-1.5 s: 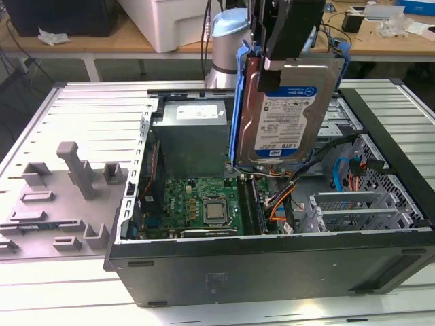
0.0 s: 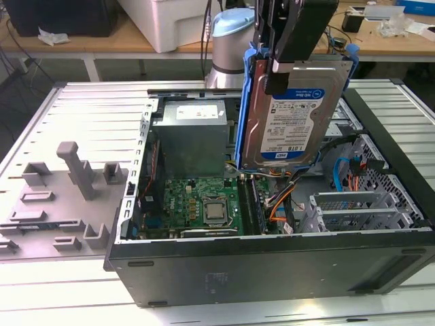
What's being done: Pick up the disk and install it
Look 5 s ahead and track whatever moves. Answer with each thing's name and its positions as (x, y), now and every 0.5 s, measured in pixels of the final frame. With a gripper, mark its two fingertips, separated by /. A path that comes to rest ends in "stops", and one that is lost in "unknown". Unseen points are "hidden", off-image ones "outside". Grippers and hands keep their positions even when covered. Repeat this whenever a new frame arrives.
hard drive in blue caddy: (291, 111) (306, 112) (321, 114) (336, 115) (351, 117) (362, 118) (371, 121) (380, 123) (389, 124) stops
gripper: (269, 79)/(275, 91) (276, 79)/(284, 91) (289, 80)/(298, 91) (311, 82)/(321, 94) (330, 85)/(341, 98) (344, 88)/(356, 100) (360, 91)/(374, 104) (369, 92)/(383, 105) (373, 92)/(388, 105) stops

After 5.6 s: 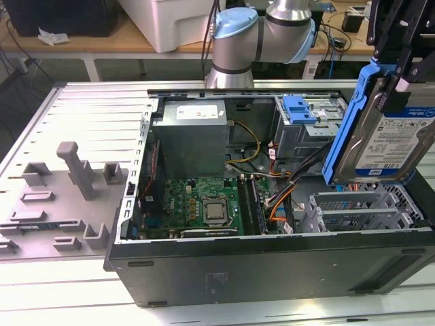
hard drive in blue caddy: (391, 126) (392, 126) (393, 127) (391, 127) (388, 127) (386, 130) (384, 133) (382, 136) (381, 138) (381, 140) (380, 142)
gripper: (375, 94)/(388, 107) (375, 94)/(389, 107) (375, 95)/(389, 109) (373, 95)/(387, 108) (371, 96)/(384, 109) (368, 101)/(381, 114) (366, 104)/(379, 117) (365, 107)/(377, 120) (364, 109)/(376, 122) (364, 111)/(376, 124) (364, 113)/(376, 126)

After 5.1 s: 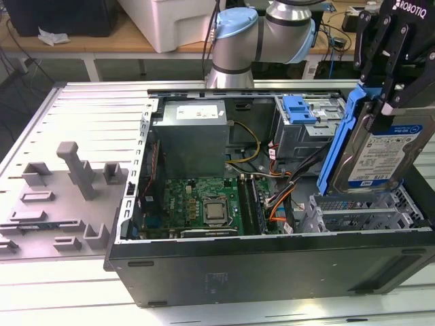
hard drive in blue caddy: (380, 143) (380, 144) (379, 146) (378, 148) (377, 150) (377, 152) (376, 153) (375, 155) stops
gripper: (364, 113)/(376, 127) (363, 115)/(376, 129) (363, 117)/(375, 130) (362, 120)/(374, 133) (362, 122)/(373, 136) (361, 123)/(373, 137) (360, 125)/(372, 139) (360, 126)/(371, 140) stops

